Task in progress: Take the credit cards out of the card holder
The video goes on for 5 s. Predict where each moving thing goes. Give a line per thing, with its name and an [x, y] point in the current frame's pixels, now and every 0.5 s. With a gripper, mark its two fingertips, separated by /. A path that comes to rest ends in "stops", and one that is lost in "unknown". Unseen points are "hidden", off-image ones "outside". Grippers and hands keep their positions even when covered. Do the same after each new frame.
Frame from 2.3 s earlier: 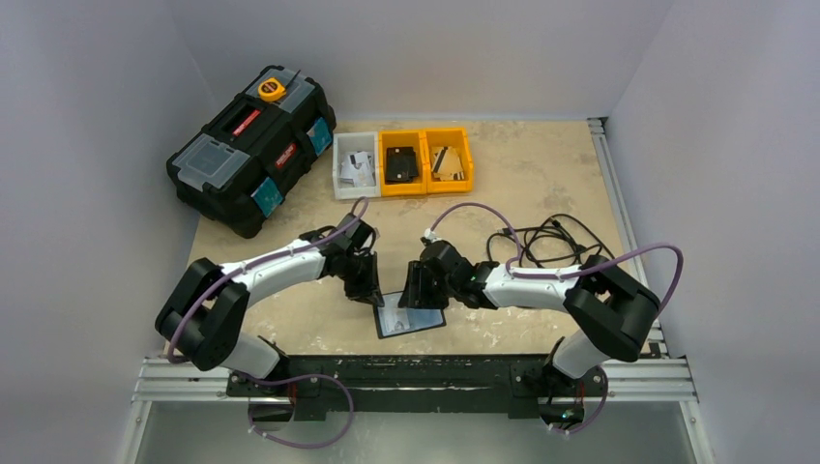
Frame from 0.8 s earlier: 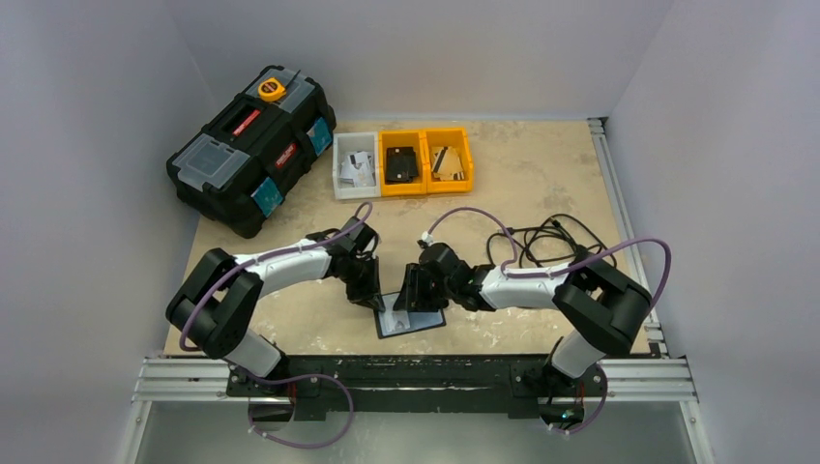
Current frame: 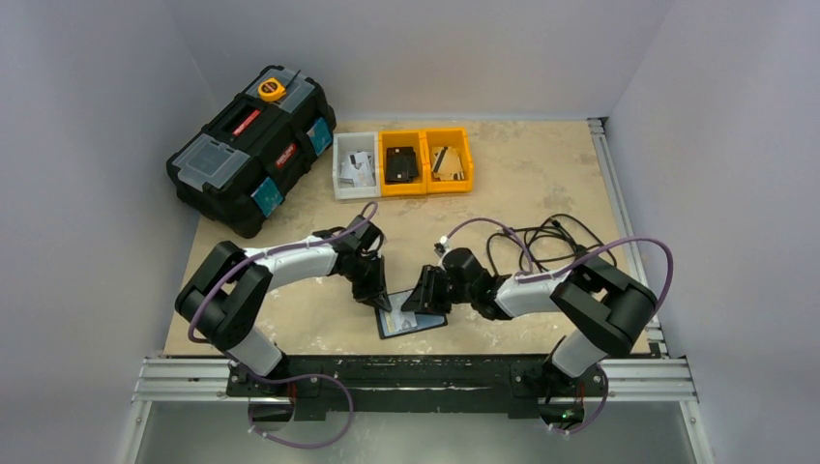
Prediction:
silver credit card: [404, 313] [405, 311] [405, 311] [408, 311] [415, 310] [416, 310] [420, 306] [424, 291] [412, 263] [393, 247] [380, 232]
robot's left gripper: [389, 308]/[390, 308] [390, 308]/[391, 308] [390, 308]/[391, 308] [389, 307]/[390, 307] [389, 307]/[390, 307] [389, 307]/[390, 307] [389, 307]/[390, 307] [379, 296]/[387, 295] [369, 260]/[388, 251] [386, 252]/[391, 248] [382, 243]/[383, 242]
robot's right gripper: [402, 308]/[409, 310] [408, 311]/[411, 313] [412, 310]/[413, 311] [416, 308]/[416, 309] [418, 305]/[423, 308] [416, 306]/[417, 306] [425, 301]/[426, 301] [428, 288]/[429, 289] [413, 256]/[413, 256] [394, 242]/[395, 243] [394, 232]/[413, 242]

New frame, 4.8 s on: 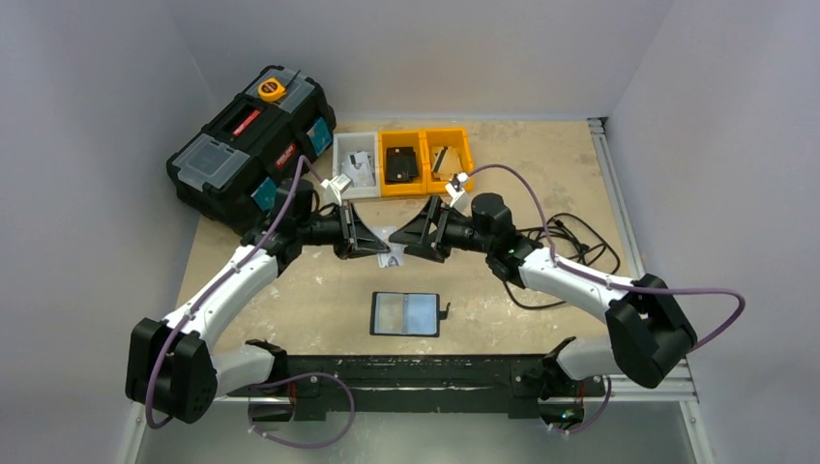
silver credit card: [389, 247] [360, 198] [350, 171] [357, 170] stops
robot's left gripper: [388, 248]/[388, 248] [361, 200]/[361, 200] [353, 165]/[355, 165] [357, 161]/[359, 160] [348, 159]/[364, 154] [341, 196]/[361, 190] [333, 275]/[352, 269] [335, 281]/[352, 275] [341, 290]/[357, 285] [367, 302]/[379, 299] [387, 314]/[396, 312]
robot's right gripper: [391, 238]/[404, 249] [407, 233]/[431, 242] [422, 239]/[449, 246] [435, 244]/[463, 252] [435, 245]/[464, 253] [410, 276]/[443, 278] [382, 306]/[406, 303] [383, 311]/[403, 309] [393, 311]/[400, 310] stops

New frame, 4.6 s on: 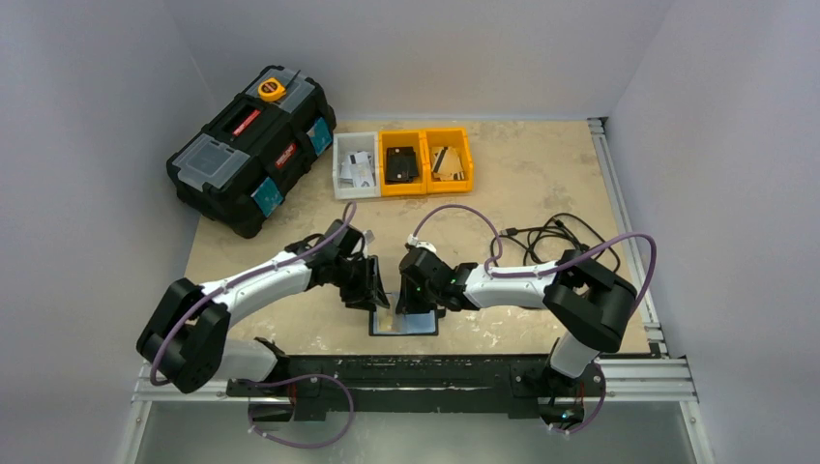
robot's left gripper: [377, 308]/[388, 305] [387, 314]/[394, 312] [391, 313]/[392, 313] [390, 306]/[391, 306] [408, 305]/[413, 304] [407, 292]/[419, 290] [367, 297]/[369, 297] [366, 302]/[367, 301] stops
robot's right gripper: [398, 311]/[400, 311] [395, 309]/[401, 309] [401, 304]/[409, 304] [410, 286]/[424, 286] [420, 281]/[435, 281] [422, 281]/[436, 281] [386, 301]/[398, 301] [377, 303]/[389, 303] stops

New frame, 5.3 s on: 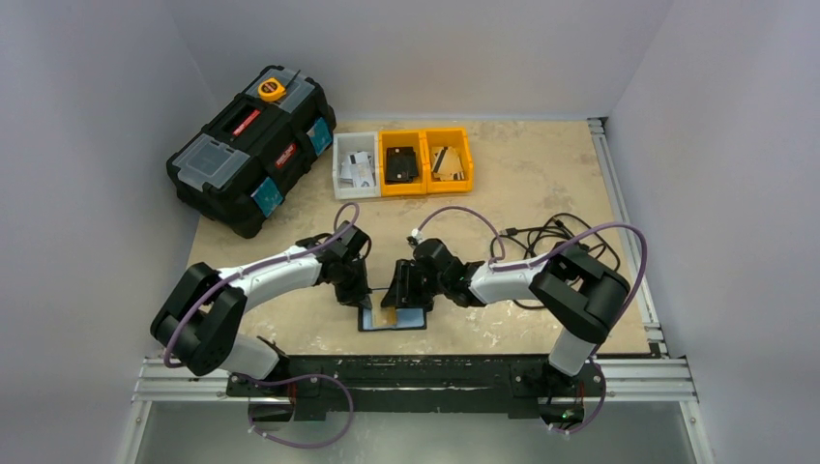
gold credit card: [384, 309] [387, 308] [387, 308] [394, 308] [396, 308] [402, 305] [414, 295] [414, 282] [442, 190] [447, 164] [444, 165]
robot's left gripper: [370, 306]/[371, 306] [373, 305]/[374, 305] [373, 305]/[374, 305] [372, 305]/[374, 305] [372, 305]/[374, 305] [372, 305]/[374, 305] [372, 305]/[374, 305] [350, 284]/[385, 276] [338, 281]/[374, 276] stops
robot's right gripper: [383, 304]/[393, 306] [393, 307]/[398, 309] [394, 309]/[396, 311] [402, 307]/[403, 308] [399, 304]/[403, 306] [403, 303]/[404, 304] [419, 298]/[420, 299] [418, 280]/[419, 281] [444, 195]/[445, 196] [455, 158]/[456, 159] [449, 156]/[459, 162]

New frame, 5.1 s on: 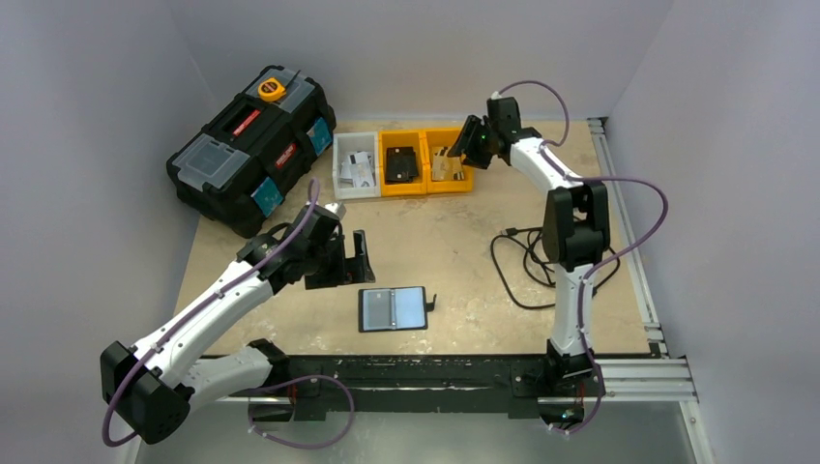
robot's left gripper: [337, 283]/[373, 278] [333, 284]/[369, 278] [324, 286]/[359, 274] [324, 290]/[357, 276] [324, 295]/[358, 281] [326, 295]/[359, 281] [352, 299]/[365, 295] [364, 314]/[373, 312] [364, 315]/[373, 312] [363, 310]/[372, 308] [369, 313]/[378, 311]
robot's right gripper: [449, 155]/[463, 162] [440, 198]/[457, 203] [399, 269]/[417, 270] [378, 303]/[397, 301] [377, 305]/[394, 303] [387, 305]/[390, 305] stops

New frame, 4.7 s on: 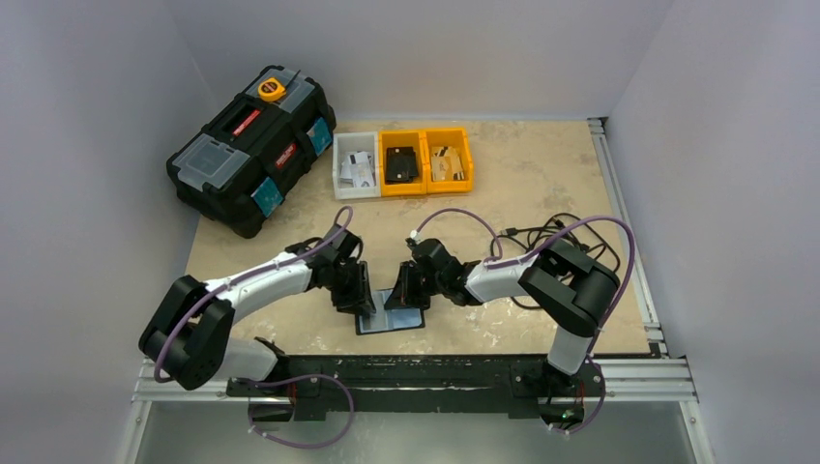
robot's left gripper: [365, 312]/[374, 310] [372, 313]/[381, 311] [377, 311]/[378, 311] [375, 309]/[376, 309] [391, 306]/[397, 305] [403, 305]/[415, 304] [390, 291]/[404, 289] [363, 297]/[365, 296] [362, 306]/[363, 305] [364, 307]/[365, 307] [372, 307]/[372, 306]
robot's right gripper: [386, 307]/[387, 307] [386, 307]/[387, 307] [386, 306]/[388, 307] [390, 294]/[407, 295] [407, 282]/[426, 284] [421, 285]/[441, 287] [419, 286]/[438, 288] [384, 297]/[397, 298] [378, 304]/[390, 304] [377, 306]/[389, 306] [384, 307]/[391, 308]

